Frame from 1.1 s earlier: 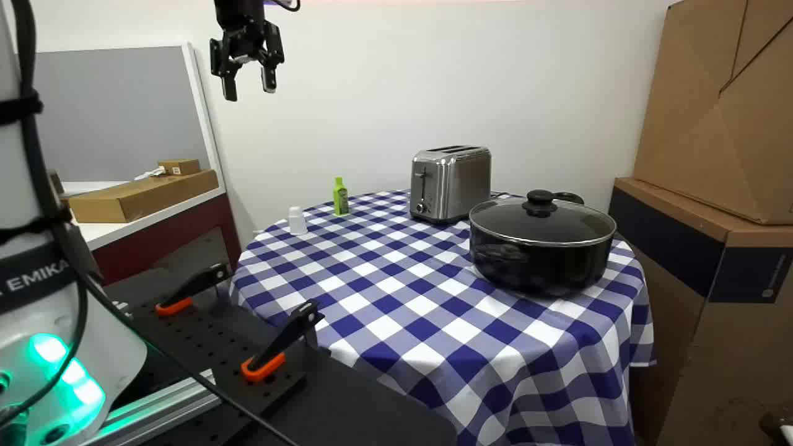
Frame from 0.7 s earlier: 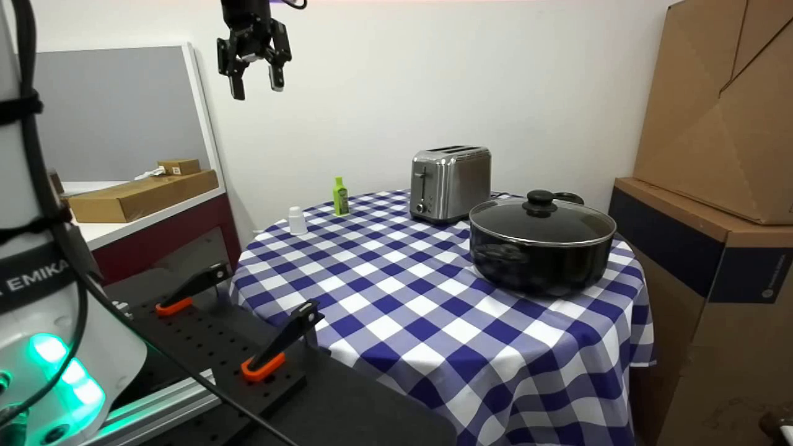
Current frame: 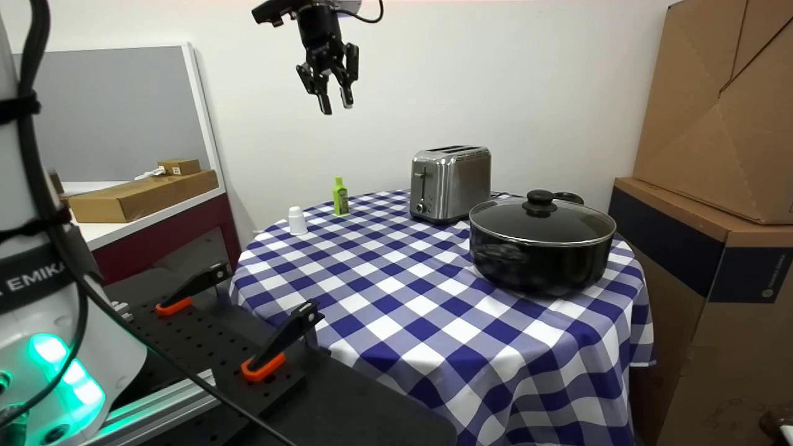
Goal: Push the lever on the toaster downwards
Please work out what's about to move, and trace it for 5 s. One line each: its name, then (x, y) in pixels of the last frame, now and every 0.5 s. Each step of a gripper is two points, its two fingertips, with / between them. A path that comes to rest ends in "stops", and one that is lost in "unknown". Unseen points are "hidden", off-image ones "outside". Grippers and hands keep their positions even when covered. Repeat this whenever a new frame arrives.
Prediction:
black toaster lever: (419, 175) (419, 175) (419, 175) (419, 175) (419, 179) (420, 190) (420, 195) stops
gripper: (350, 107)/(330, 114) (382, 136)/(381, 136) (407, 151)/(407, 151) (416, 164)/(416, 164) (420, 172)/(419, 172) (420, 184)/(420, 184) (423, 194)/(423, 194) (419, 194)/(419, 194) (393, 176)/(393, 176) (347, 163)/(346, 163) (326, 134)/(309, 136)

